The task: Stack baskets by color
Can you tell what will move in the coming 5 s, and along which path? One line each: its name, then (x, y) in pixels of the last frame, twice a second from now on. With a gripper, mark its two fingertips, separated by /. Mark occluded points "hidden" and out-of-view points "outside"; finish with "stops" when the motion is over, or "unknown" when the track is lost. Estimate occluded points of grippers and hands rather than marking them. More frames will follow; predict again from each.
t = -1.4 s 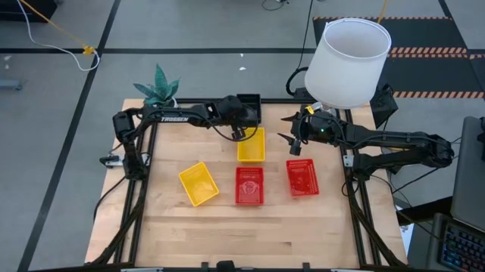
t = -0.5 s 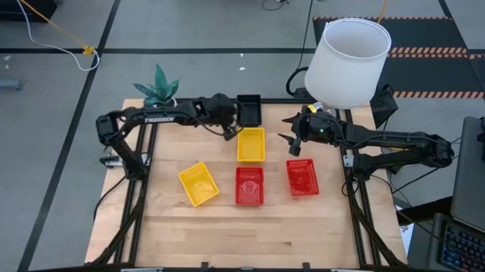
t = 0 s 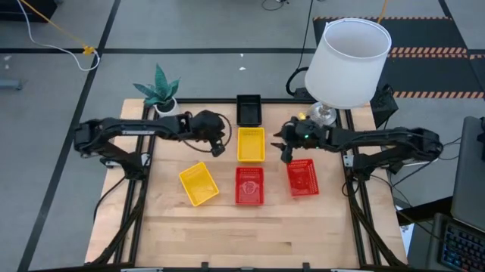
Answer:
robot's left gripper: (224, 135)/(224, 136) (222, 157)/(222, 158) (222, 164)/(222, 164) (221, 167)/(222, 168) (221, 172)/(221, 173) (219, 183)/(219, 184) (210, 192)/(210, 194) (209, 194)/(210, 195) (191, 188)/(192, 192) (186, 181)/(186, 188) (186, 189)/(183, 195)
robot's right gripper: (271, 142)/(273, 134) (265, 150)/(265, 149) (262, 148)/(262, 148) (266, 148)/(266, 148) (274, 159)/(274, 159) (284, 189)/(284, 189) (283, 196)/(283, 196) (282, 195)/(282, 195) (282, 195)/(282, 195) (282, 194)/(282, 194) (278, 184)/(278, 184)

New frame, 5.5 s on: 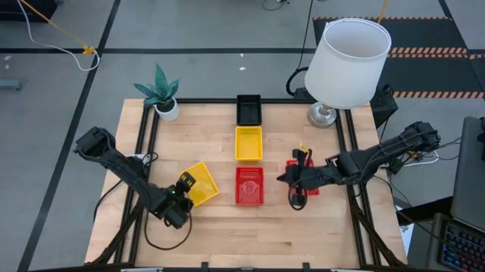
yellow plastic basket: (199, 184) (205, 177) (212, 171) (222, 162) (233, 152) (245, 143) stops
robot's left gripper: (189, 184)/(184, 189) (190, 188)/(189, 189) (195, 175)/(195, 175) (215, 151)/(215, 151) (224, 140)/(224, 140) (234, 141)/(233, 141) (236, 141)/(235, 141) (234, 137)/(234, 137) (234, 139)/(234, 139) (235, 139)/(233, 140) (240, 136)/(235, 142)

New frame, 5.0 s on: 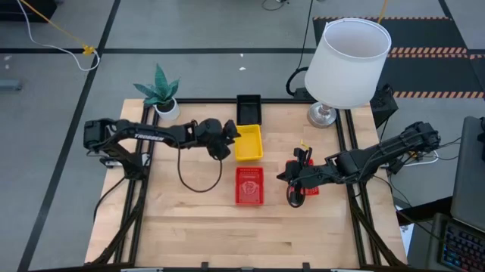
robot's left gripper: (240, 136)/(235, 142) (232, 129)/(229, 138) (225, 135)/(224, 141) (232, 136)/(232, 137) (234, 136)/(234, 136) (232, 136)/(231, 137) (225, 156)/(225, 156) (223, 179)/(223, 180) (220, 192)/(220, 193) stops
robot's right gripper: (277, 176)/(277, 176) (277, 176)/(277, 176) (275, 175)/(275, 175) (274, 172)/(274, 172) (273, 172)/(273, 172) (274, 174)/(274, 174) (282, 184)/(283, 184) (296, 206)/(296, 202) (306, 199)/(307, 193) (308, 195)/(308, 190) (304, 199)/(304, 198)

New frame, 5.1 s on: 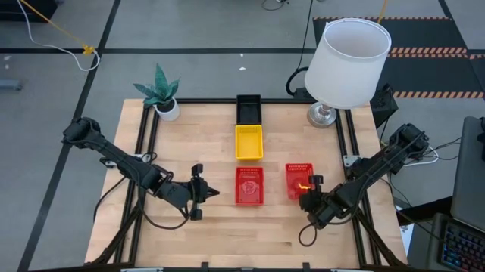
red plastic basket: (300, 181) (292, 185) (282, 186) (269, 185) (257, 184) (254, 178) (251, 179) (250, 181) stops
robot's left gripper: (219, 193)/(219, 194) (219, 193)/(219, 194) (219, 193)/(219, 194) (217, 192)/(217, 193) (217, 193)/(217, 194) (210, 197)/(210, 198) (211, 195)/(211, 196) stops
robot's right gripper: (304, 199)/(304, 199) (297, 203)/(297, 203) (290, 204)/(290, 204) (282, 201)/(282, 201) (264, 205)/(264, 204) (258, 199)/(258, 198) stops

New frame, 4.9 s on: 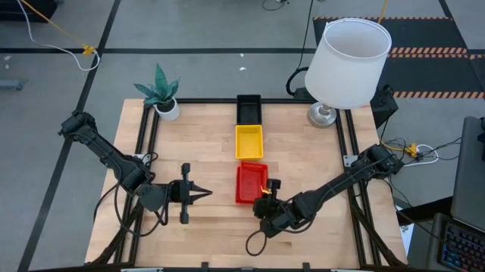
robot's left gripper: (212, 193)/(212, 194) (212, 193)/(212, 193) (212, 193)/(212, 194) (212, 193)/(212, 194) (212, 193)/(212, 194) (212, 192)/(212, 193) (217, 185)/(217, 185) (224, 168)/(224, 168) (212, 156)/(212, 156) (206, 151)/(206, 152) (202, 153)/(202, 153)
robot's right gripper: (255, 199)/(255, 198) (254, 200)/(255, 194) (259, 212)/(260, 205) (270, 201)/(270, 201) (265, 199)/(265, 199) (269, 202)/(269, 202) (276, 197)/(276, 197) (287, 168)/(287, 168) (286, 158)/(286, 158) (289, 156)/(289, 156) (292, 160)/(292, 160)

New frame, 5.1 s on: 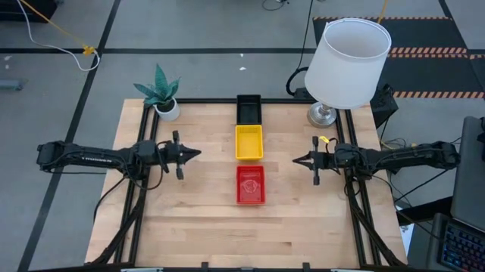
robot's left gripper: (201, 152)/(202, 153) (201, 153)/(201, 153) (201, 153)/(201, 153) (201, 152)/(201, 152) (201, 151)/(201, 152) (201, 154)/(201, 154) (200, 159)/(200, 159) (192, 154)/(192, 154) (189, 159)/(189, 159) stops
robot's right gripper: (293, 160)/(293, 160) (295, 160)/(295, 160) (298, 168)/(298, 168) (304, 170)/(304, 170) stops

